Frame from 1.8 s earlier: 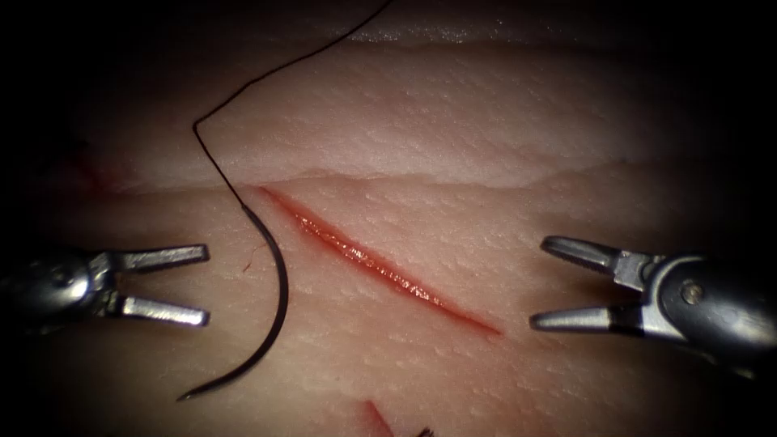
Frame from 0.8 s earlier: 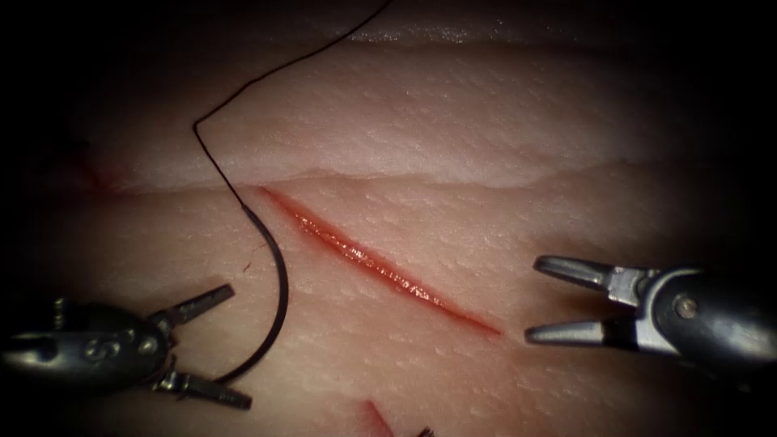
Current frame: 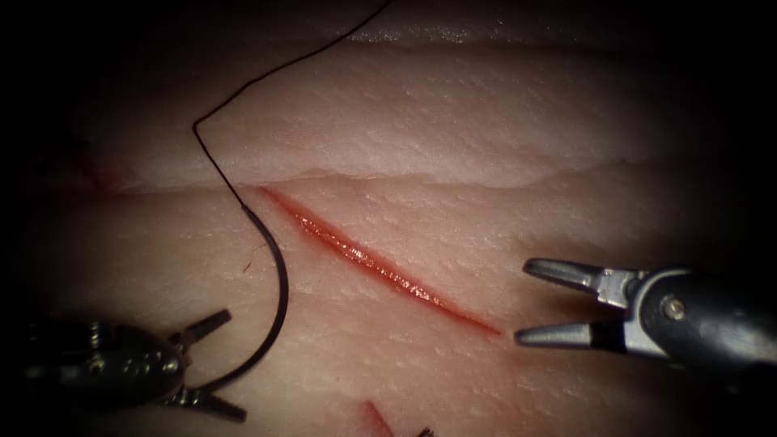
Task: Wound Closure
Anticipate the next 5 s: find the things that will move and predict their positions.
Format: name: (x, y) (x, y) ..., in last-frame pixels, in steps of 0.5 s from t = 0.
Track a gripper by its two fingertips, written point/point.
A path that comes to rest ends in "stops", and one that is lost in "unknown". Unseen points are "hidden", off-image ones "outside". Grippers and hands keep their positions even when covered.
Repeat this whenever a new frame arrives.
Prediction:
curved suture needle: (270, 316) (270, 314) (295, 290) (324, 253) (352, 220) (369, 217) (371, 217) (375, 220) (396, 233) (393, 249) (384, 266)
dark suture thread: (254, 83) (251, 83) (305, 70) (330, 55) (348, 40) (369, 36) (376, 38) (395, 44) (437, 52) (507, 87) (583, 129)
left gripper: (228, 316)/(244, 416) (240, 342)/(251, 416) (238, 344)/(243, 379) (262, 317)/(267, 345) (288, 288)/(295, 319) (296, 284)/(303, 316) (297, 285)/(303, 317) (296, 284)/(307, 319) (256, 239)/(282, 378) (282, 222)/(294, 372) (327, 215)/(318, 346)
right gripper: (524, 266)/(515, 337) (521, 271)/(511, 344) (512, 283)/(503, 334) (495, 241)/(472, 293) (472, 194)/(433, 246) (436, 182)/(391, 220) (400, 176)/(351, 209) (381, 169)/(356, 190) (405, 163)/(391, 184) (406, 168)/(397, 197) (398, 177)/(395, 215)

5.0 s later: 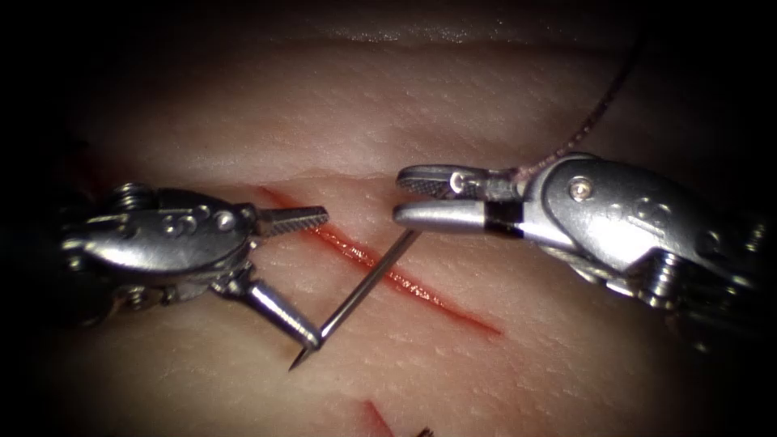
curved suture needle: (384, 266) (371, 268) (366, 280) (361, 291) (356, 296) (350, 277) (344, 244) (342, 243) (330, 245) (340, 241) (375, 205)
dark suture thread: (583, 129) (583, 146) (591, 162) (588, 182) (565, 212) (537, 179) (505, 102) (503, 95) (487, 111) (498, 118) (518, 108)
left gripper: (327, 215)/(318, 346) (338, 260)/(318, 362) (348, 277)/(332, 367) (351, 301)/(350, 357) (350, 316)/(345, 348) (352, 305)/(348, 327) (357, 278)/(354, 297) (357, 277)/(354, 296) (355, 274)/(354, 294) (336, 246)/(326, 332) (323, 232)/(316, 325)
right gripper: (398, 177)/(395, 215) (384, 181)/(381, 220) (379, 191)/(377, 231) (374, 202)/(371, 243) (370, 215)/(367, 257) (382, 191)/(364, 255) (406, 142)/(361, 243) (401, 119)/(340, 208) (365, 140)/(328, 193) (359, 150)/(339, 179) (386, 120)/(368, 148)

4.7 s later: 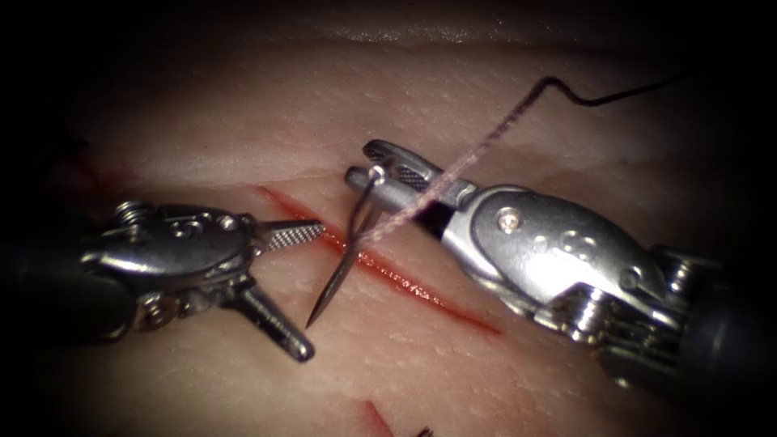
curved suture needle: (352, 237) (390, 184) (404, 154) (381, 159) (367, 166) (359, 173) (353, 195) (347, 219) (339, 239) (326, 256) (322, 277)
dark suture thread: (514, 115) (520, 104) (500, 119) (440, 173) (419, 197) (424, 202) (431, 218) (440, 236) (438, 249) (436, 257) (446, 266)
left gripper: (324, 228)/(308, 357) (323, 234)/(321, 305) (326, 242)/(332, 272) (336, 253)/(339, 270) (337, 260)/(339, 272) (332, 265)/(334, 275) (326, 267)/(327, 277) (320, 268)/(319, 278) (313, 268)/(312, 279) stops
right gripper: (367, 147)/(347, 176) (399, 101)/(382, 130) (406, 81)/(392, 109) (375, 100)/(365, 127) (358, 112)/(350, 138) (350, 120)/(342, 146) (345, 143)/(337, 168) (340, 171)/(333, 194) (332, 192)/(326, 214) (323, 210)/(316, 232) (321, 230)/(314, 253)

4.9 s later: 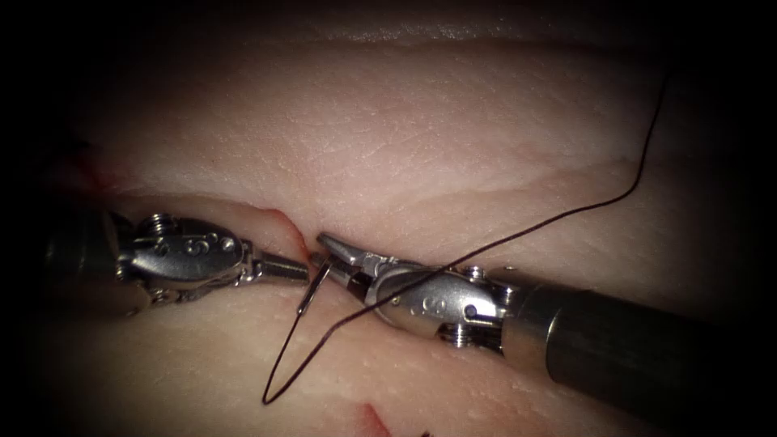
curved suture needle: (318, 283) (335, 252) (348, 222) (364, 192) (368, 188) (369, 188) (379, 178) (376, 189) (387, 175) (398, 161) (391, 165)
dark suture thread: (444, 268) (452, 257) (460, 237) (471, 211) (467, 217) (467, 166) (467, 208) (488, 140) (479, 155) (471, 170) (462, 176)
left gripper: (310, 267)/(308, 278) (315, 258)/(314, 268) (324, 261)/(323, 272) (318, 268)/(318, 280) (315, 273)/(314, 284) (312, 274)/(312, 286) (312, 274)/(312, 286) (310, 276)/(310, 288) (310, 276)/(310, 288) (311, 277)/(311, 289) (299, 231)/(304, 255)
right gripper: (318, 237)/(311, 259) (332, 206)/(325, 229) (344, 172)/(336, 197) (358, 141)/(347, 165) (363, 132)/(352, 157) (367, 137)/(354, 160) (378, 124)/(365, 148) (381, 129)/(368, 152) (392, 120)/(378, 143) (403, 111)/(389, 135) (395, 117)/(381, 140)

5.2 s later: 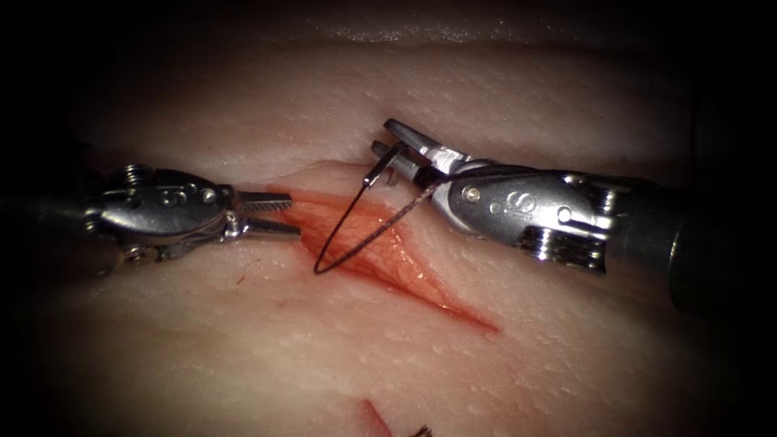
curved suture needle: (384, 171) (380, 178) (373, 191) (366, 194) (356, 200) (346, 205) (347, 208) (355, 210) (361, 211) (352, 221) (332, 263)
dark suture thread: (459, 176) (461, 169) (575, 40) (576, 24) (565, 24) (553, 24) (549, 24) (550, 24) (549, 23) (528, 28) (482, 65)
left gripper: (291, 200)/(300, 233) (307, 199)/(317, 235) (319, 240)/(324, 264) (316, 249)/(318, 266) (311, 252)/(313, 269) (307, 256)/(307, 273) (303, 259)/(303, 276) (299, 261)/(301, 280) (295, 264)/(298, 283) (290, 266)/(294, 284) (292, 267)/(294, 290)
right gripper: (386, 123)/(373, 146) (381, 129)/(368, 152) (395, 111)/(380, 127) (390, 115)/(375, 129) (369, 135)/(356, 148) (348, 156)/(338, 167) (351, 151)/(339, 162) (368, 128)/(355, 142) (381, 111)/(366, 125) (368, 127)/(356, 138) (344, 185)/(333, 197)

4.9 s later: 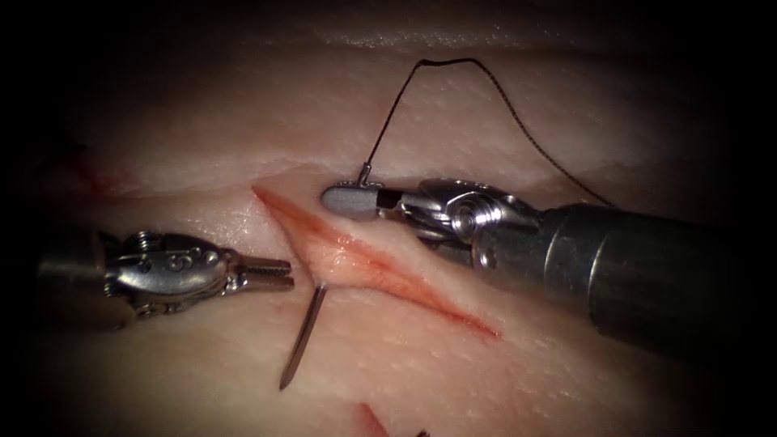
curved suture needle: (330, 265) (339, 255) (344, 249) (344, 250) (351, 249) (324, 311) (306, 389) (298, 343) (304, 242) (326, 212) (356, 229)
dark suture thread: (480, 67) (493, 60) (506, 57) (516, 59) (488, 109) (494, 127) (471, 179) (470, 204) (455, 173) (417, 123) (416, 127)
left gripper: (290, 266)/(294, 284) (298, 274)/(295, 314) (308, 278)/(295, 343) (328, 278)/(306, 358) (339, 293)/(334, 316) (312, 331)/(307, 359) (285, 407)/(272, 415) (273, 370)/(262, 388) (284, 276)/(280, 315) (316, 250)/(314, 290) (352, 283)/(349, 320)
right gripper: (333, 189)/(322, 199) (388, 170)/(377, 188) (415, 162)/(404, 187) (402, 176)/(390, 203) (403, 183)/(390, 211) (407, 208)/(402, 217) (411, 215)/(406, 225) (421, 217)/(410, 249) (427, 218)/(412, 265) (420, 221)/(409, 252) (410, 214)/(401, 238)

